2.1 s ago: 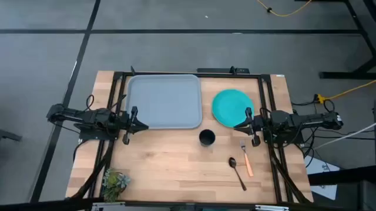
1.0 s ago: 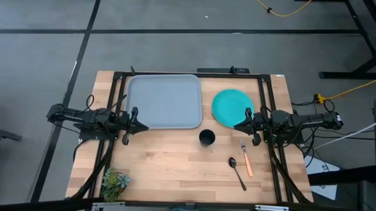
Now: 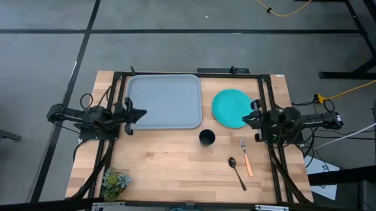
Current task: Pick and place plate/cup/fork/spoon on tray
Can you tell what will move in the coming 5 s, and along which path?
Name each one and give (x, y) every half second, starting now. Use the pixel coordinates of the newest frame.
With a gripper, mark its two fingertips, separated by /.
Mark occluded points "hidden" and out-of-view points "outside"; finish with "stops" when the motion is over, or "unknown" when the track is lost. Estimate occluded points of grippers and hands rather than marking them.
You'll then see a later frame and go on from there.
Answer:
robot's left gripper: (146, 110)/(146, 111) (142, 98)/(142, 99) stops
robot's right gripper: (244, 119)/(244, 117) (250, 105)/(250, 103) (225, 117)/(225, 115) (221, 111)/(222, 109) (218, 130)/(220, 124) (220, 137)/(217, 129) (230, 117)/(233, 111) (228, 128)/(230, 122) (232, 130)/(234, 125) (234, 129)/(236, 123) (233, 122)/(235, 118)

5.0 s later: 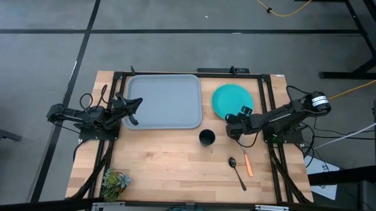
teal plate: (233, 103) (235, 100) (210, 77) (177, 75) (164, 93) (166, 95) (168, 98) stops
robot's right gripper: (233, 122)/(235, 118) (229, 116)/(229, 116) (204, 88)/(204, 88) (173, 90)/(173, 90) (166, 109)/(166, 109) (171, 116)/(171, 114) (172, 115)/(172, 113) (171, 115)/(171, 113) (167, 117)/(167, 115) (170, 111)/(170, 109) (183, 107)/(184, 106)

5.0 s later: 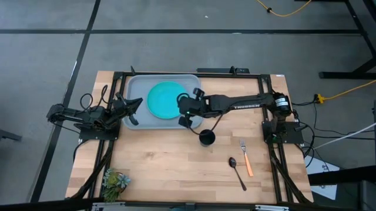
black cup: (207, 138) (207, 138) (207, 138) (207, 138) (207, 138) (207, 138) (207, 138) (205, 138) (198, 139) (188, 142) (186, 142)
robot's left gripper: (142, 98)/(142, 99) (143, 100)/(143, 100) (144, 103)/(144, 104) (143, 103)/(144, 104) (143, 105)/(143, 106) (153, 106)/(153, 107) (159, 104)/(159, 105) (164, 114)/(164, 114) stops
robot's right gripper: (183, 107)/(184, 106) (187, 145)/(188, 143) (216, 133)/(217, 132) (221, 136)/(223, 135) (235, 138)/(237, 137) (236, 118)/(238, 118) (234, 124)/(236, 123) (220, 133)/(221, 132) (200, 134)/(201, 133) (193, 132)/(195, 131) (197, 151)/(198, 149)

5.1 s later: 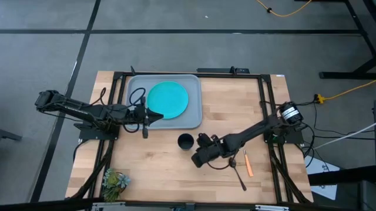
black cup: (186, 142) (183, 141) (179, 138) (179, 138) (176, 139) (173, 140) stops
robot's left gripper: (164, 115)/(164, 116) (164, 115)/(164, 116) (164, 115)/(164, 116) (164, 115)/(164, 116) (163, 114)/(163, 115) (163, 114)/(163, 115) (163, 111)/(163, 112) (164, 104)/(164, 105) (162, 93)/(163, 94) (157, 82)/(158, 82) (166, 104)/(166, 105)
robot's right gripper: (195, 151)/(196, 150) (187, 149)/(188, 148) (187, 156)/(188, 155) (187, 139)/(189, 138) (179, 136)/(180, 135) (193, 121)/(194, 120) (204, 119)/(205, 117) (220, 114)/(221, 113) (225, 108)/(226, 106) (232, 99)/(233, 98) (231, 118)/(231, 116)

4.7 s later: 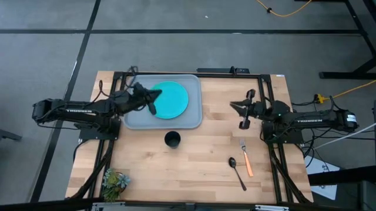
robot's left gripper: (161, 90)/(162, 90) (166, 104)/(166, 107) (168, 106)/(168, 109) (170, 106)/(171, 109) (169, 103)/(169, 106) (169, 106)/(169, 109) (172, 109)/(172, 112) (173, 124)/(173, 126) (175, 130)/(175, 133) (175, 130)/(174, 133) (173, 133)/(173, 135)
robot's right gripper: (230, 105)/(230, 103) (231, 119)/(231, 117) (230, 120)/(229, 118) (228, 120)/(228, 118) (228, 121)/(227, 119) (228, 121)/(227, 120) (228, 121)/(227, 120) (227, 123)/(226, 122) stops

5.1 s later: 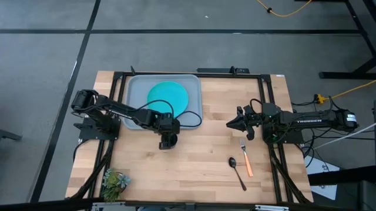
black cup: (170, 139) (167, 130) (147, 93) (141, 85) stops
robot's left gripper: (173, 133)/(173, 135) (169, 124)/(169, 124) (140, 81)/(140, 81) (136, 81)/(136, 81) (135, 82)/(136, 82) (132, 81)/(133, 81) (132, 81)/(133, 81) (134, 81)/(134, 82) (133, 81)/(135, 83) (133, 80)/(135, 82) (132, 73)/(135, 75)

